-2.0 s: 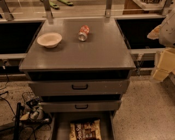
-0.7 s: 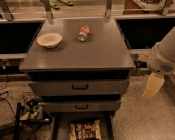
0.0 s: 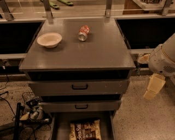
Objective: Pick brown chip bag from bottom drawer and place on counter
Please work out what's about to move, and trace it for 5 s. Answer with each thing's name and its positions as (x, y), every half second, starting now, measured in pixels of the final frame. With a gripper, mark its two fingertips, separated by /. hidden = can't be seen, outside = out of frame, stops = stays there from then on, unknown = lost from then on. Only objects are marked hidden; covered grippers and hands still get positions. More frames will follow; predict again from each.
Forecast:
robot gripper with tan fingers: (138, 61)/(147, 98) (135, 65)/(148, 101) (132, 71)/(146, 106) (129, 76)/(143, 113) (126, 81)/(139, 119) (122, 91)/(132, 128) (119, 94)/(129, 130) (118, 95)/(123, 130) (117, 95)/(119, 130) (116, 97)/(114, 130) (114, 103)/(111, 133)

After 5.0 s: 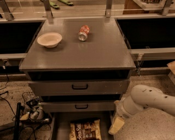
robot gripper with tan fingers: (114, 103)/(111, 133) (111, 105)/(109, 135) (108, 106)/(106, 135) (103, 107)/(103, 134) (101, 108)/(100, 134) (100, 109)/(98, 135) (98, 110)/(96, 136) (96, 113)/(94, 138) (94, 116)/(92, 139) (94, 117)/(91, 139) (94, 117)/(90, 139)

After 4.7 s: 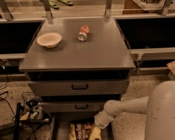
robot gripper with tan fingers: (94, 117)/(91, 139) (94, 118)/(89, 139) (94, 119)/(88, 139) (93, 119)/(86, 139) (91, 120)/(85, 139) (90, 120)/(84, 139) (89, 120)/(83, 139) (87, 120)/(80, 139) (86, 121)/(78, 139) (84, 121)/(77, 139) (83, 122)/(76, 139)

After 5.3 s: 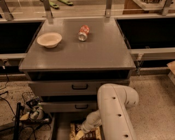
brown chip bag: (85, 131) (85, 131) (85, 131) (84, 132) (83, 132) (83, 132) (83, 132) (84, 131) (87, 130) (91, 128) (94, 127)
robot gripper with tan fingers: (83, 122)/(76, 139) (82, 123)/(75, 139) (81, 123)/(75, 139) (81, 126)/(76, 138) (81, 130)/(77, 137) (80, 130)/(77, 137) (80, 130)/(77, 137) (81, 130)/(78, 136) (85, 128)/(82, 133) (89, 126)/(87, 130) (91, 125)/(89, 129)

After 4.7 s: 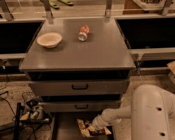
brown chip bag: (93, 127) (94, 127) (96, 127) (99, 127) (102, 127) (109, 122) (114, 117) (116, 114) (119, 110) (123, 102) (124, 96)
robot gripper with tan fingers: (91, 125)/(89, 129) (92, 125)/(89, 129) (94, 125)/(92, 129) (97, 126)/(95, 130) (100, 126)/(98, 130) (107, 121)/(104, 125) (111, 117)/(109, 121) (113, 115)/(111, 119) (117, 110)/(114, 114) (121, 102)/(119, 107) (123, 96)/(120, 102)

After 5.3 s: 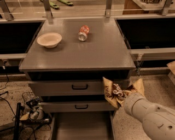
brown chip bag: (124, 93) (127, 90) (130, 87) (132, 85) (131, 75) (132, 64) (136, 57) (127, 45) (124, 40) (114, 37) (97, 39)
robot gripper with tan fingers: (122, 93)/(120, 99) (125, 91)/(123, 96) (128, 88)/(125, 94) (130, 86)/(127, 92) (130, 76)/(127, 82) (131, 65)/(128, 71) (135, 57)/(131, 64) (126, 46)/(123, 53) (124, 41)/(121, 48) (114, 37)/(112, 44) (98, 39)/(96, 46)

